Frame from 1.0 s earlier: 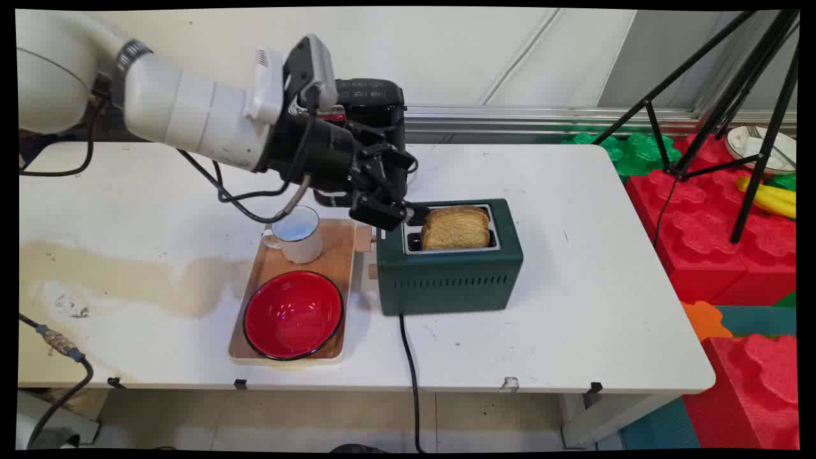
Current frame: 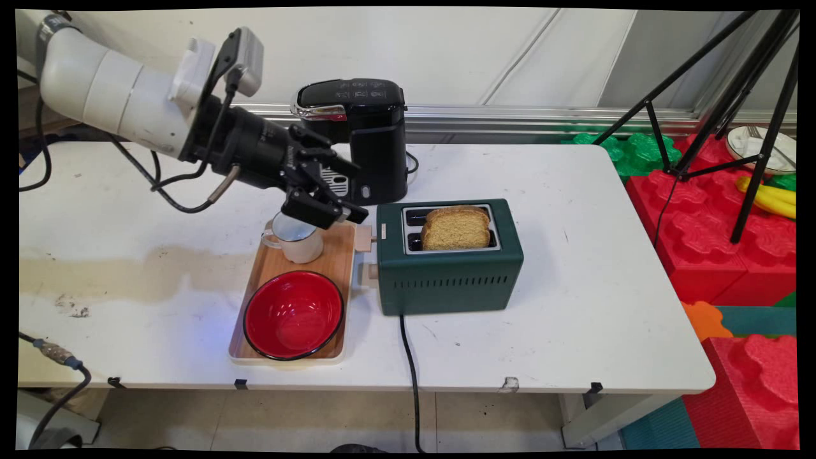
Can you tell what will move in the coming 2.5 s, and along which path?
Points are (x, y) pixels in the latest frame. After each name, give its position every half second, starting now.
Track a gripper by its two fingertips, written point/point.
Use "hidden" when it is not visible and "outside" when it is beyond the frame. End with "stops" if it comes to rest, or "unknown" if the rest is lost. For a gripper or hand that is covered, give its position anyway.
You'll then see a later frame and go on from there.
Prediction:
black robot gripper: (363, 217)/(356, 171) (352, 214)/(353, 202) (344, 220)/(346, 213) (345, 230)/(349, 224) (357, 235)/(360, 229) (366, 244)/(369, 238)

